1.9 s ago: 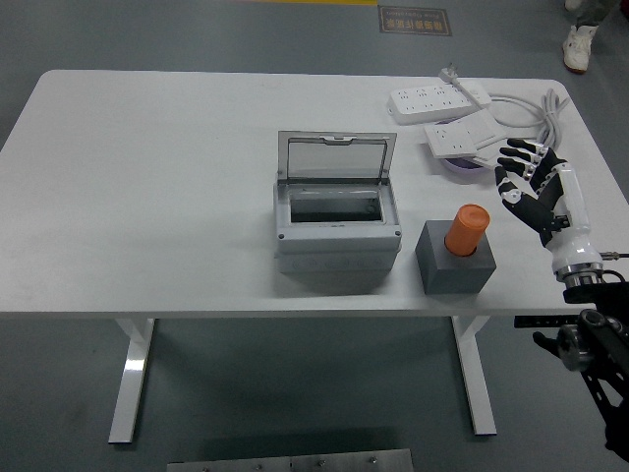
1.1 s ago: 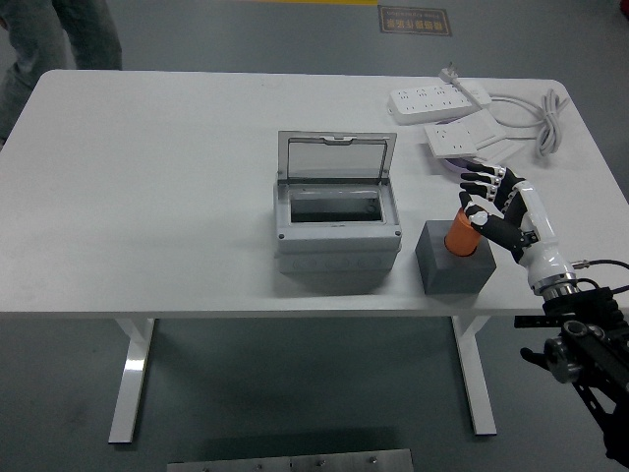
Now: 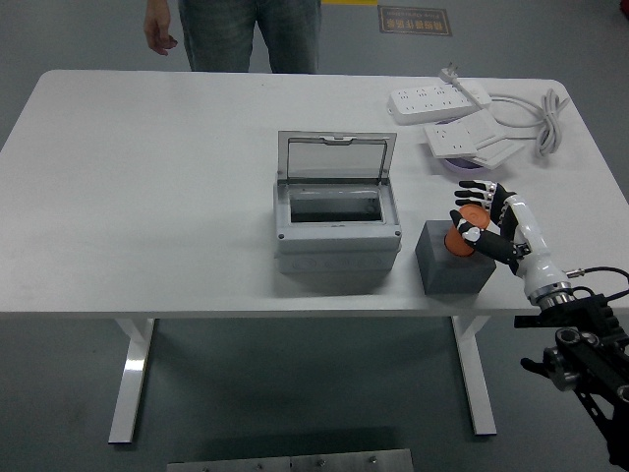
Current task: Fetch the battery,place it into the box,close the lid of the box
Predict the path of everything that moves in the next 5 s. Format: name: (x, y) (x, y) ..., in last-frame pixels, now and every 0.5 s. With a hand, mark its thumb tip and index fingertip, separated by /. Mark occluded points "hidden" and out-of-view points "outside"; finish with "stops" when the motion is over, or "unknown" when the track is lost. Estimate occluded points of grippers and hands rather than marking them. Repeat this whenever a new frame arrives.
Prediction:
black and white robot hand: (452, 211)/(459, 183) (443, 217)/(450, 185) (444, 220)/(452, 188) (447, 222)/(454, 191) (446, 224)/(453, 200) (447, 224)/(452, 203) (450, 222)/(453, 203) (453, 218)/(453, 203) (453, 217)/(452, 205) stops
human hand on the left: (176, 43)/(166, 54) (191, 45)/(187, 54) (173, 55)/(164, 66) outside outside outside outside outside outside outside outside
human hand on the right: outside (385, 19)/(386, 29) (332, 12)/(335, 20) outside outside outside outside outside outside outside outside

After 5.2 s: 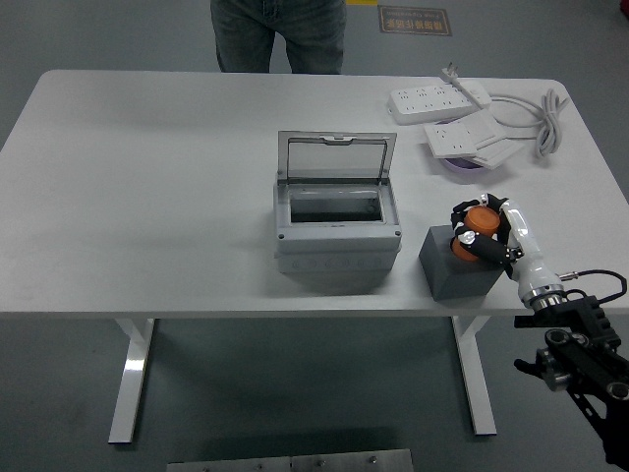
orange cylindrical battery: (476, 234) (479, 226) (481, 211) (486, 178) (464, 148) (435, 152) (412, 165) (385, 175) (359, 187) (345, 188) (343, 195)
light gray box: (337, 225) (337, 225) (337, 225) (337, 225) (337, 225) (337, 225) (337, 225) (338, 226) (341, 226) (349, 229) (350, 229)
transparent box lid: (335, 157) (335, 157) (335, 157) (335, 157) (335, 157) (335, 157) (335, 157) (336, 158) (339, 159) (348, 162) (349, 162)
black and white robot hand: (454, 215)/(453, 208) (458, 206)/(456, 199) (459, 189)/(458, 183) (460, 157)/(458, 150) (430, 140)/(426, 132) (401, 156)/(396, 138) (381, 169)/(375, 151) (355, 178)/(350, 162) (329, 189)/(323, 174) (312, 191)/(306, 179) (308, 195)/(302, 185)
human hand on the left: outside outside (224, 46)/(219, 65) (248, 70)/(243, 90) (280, 132)/(267, 162) (293, 168)/(274, 200) (294, 172)/(274, 199) (295, 173)/(275, 200) (297, 174)/(277, 201) (304, 176)/(284, 204) (305, 177)/(285, 205)
human hand on the right: outside outside (311, 40)/(316, 53) (350, 83)/(355, 99) (367, 143)/(389, 167) (363, 169)/(395, 192) (365, 171)/(395, 193) (366, 171)/(397, 193) (369, 172)/(399, 194) (376, 175)/(406, 197) (377, 176)/(407, 198)

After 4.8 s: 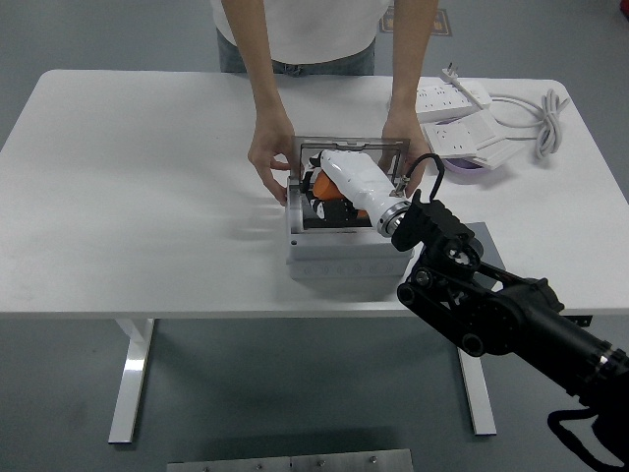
orange cylindrical battery: (343, 195) (344, 196) (345, 199) (346, 204) (349, 207) (351, 206) (353, 204) (351, 203) (351, 203) (368, 211) (326, 225)
black and white robot hand: (308, 195)/(302, 184) (309, 196)/(303, 187) (306, 198)/(302, 190) (303, 202)/(302, 189) (302, 205)/(303, 188) (302, 204)/(305, 187) (305, 199)/(309, 183) (305, 195)/(309, 180) (306, 197)/(309, 181) (306, 199)/(310, 181) (307, 186)/(313, 165)

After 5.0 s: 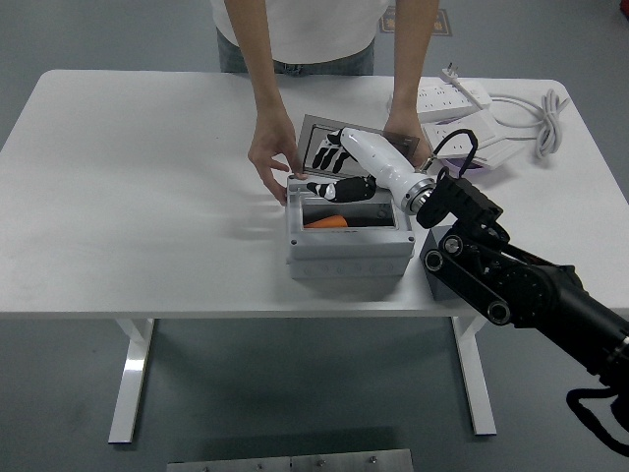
transparent box lid: (354, 152) (353, 153) (350, 161) stops
black and white robot hand: (307, 186)/(313, 165) (322, 191)/(331, 171) (322, 199)/(333, 181) (326, 201)/(337, 185) (342, 186)/(352, 174) (362, 154)/(370, 144) (368, 103)/(377, 95) (343, 101)/(356, 91) (324, 104)/(339, 97) (318, 122)/(333, 120) (321, 139)/(336, 137)

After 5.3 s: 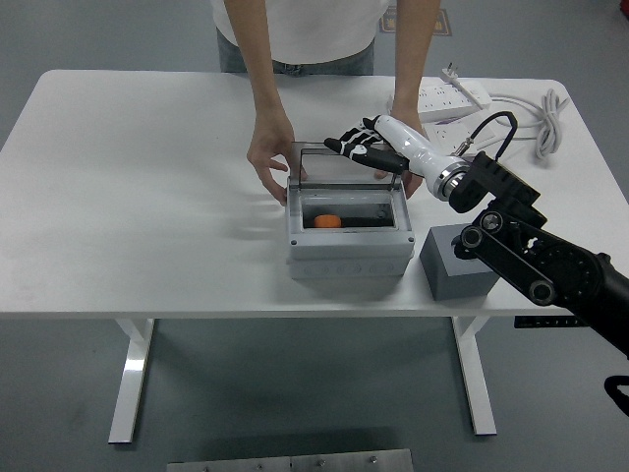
transparent box lid: (349, 165) (349, 168) (348, 176) (348, 177) (348, 181) (349, 208) stops
black and white robot hand: (324, 142)/(339, 140) (320, 149)/(337, 146) (323, 154)/(341, 148) (328, 161)/(346, 153) (336, 174)/(355, 166) (338, 184)/(357, 179) (351, 159)/(369, 154) (436, 91)/(444, 89) (519, 74)/(491, 80) (515, 91)/(505, 91) (523, 102)/(525, 90)
human hand on the left: (305, 178)/(285, 205) (305, 178)/(285, 205) (304, 177)/(285, 205) (304, 177)/(285, 205) (304, 177)/(285, 205) (304, 177)/(285, 205) (297, 123)/(266, 164) (159, 44)/(143, 54) outside outside outside
human hand on the right: (377, 176)/(407, 198) (377, 176)/(407, 198) (377, 176)/(407, 198) (377, 176)/(407, 198) (377, 176)/(407, 198) (377, 176)/(407, 198) (376, 175)/(407, 201) (69, 1)/(80, 3) outside outside outside

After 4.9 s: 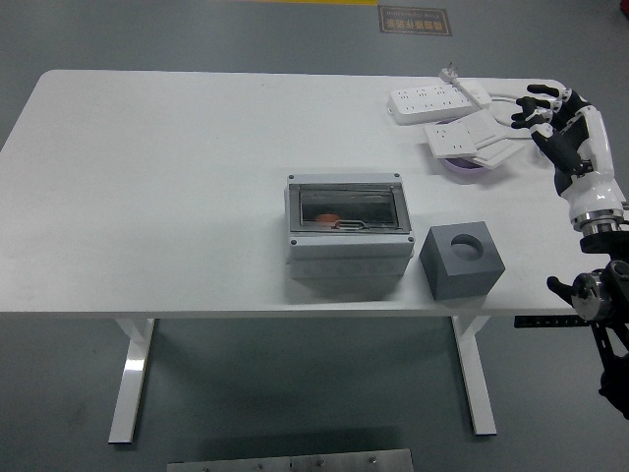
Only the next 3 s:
black and white robot hand: (525, 99)/(528, 88) (514, 111)/(516, 100) (496, 130)/(507, 101) (506, 126)/(519, 97) (536, 115)/(545, 94) (567, 101)/(577, 84) (578, 95)/(594, 73)

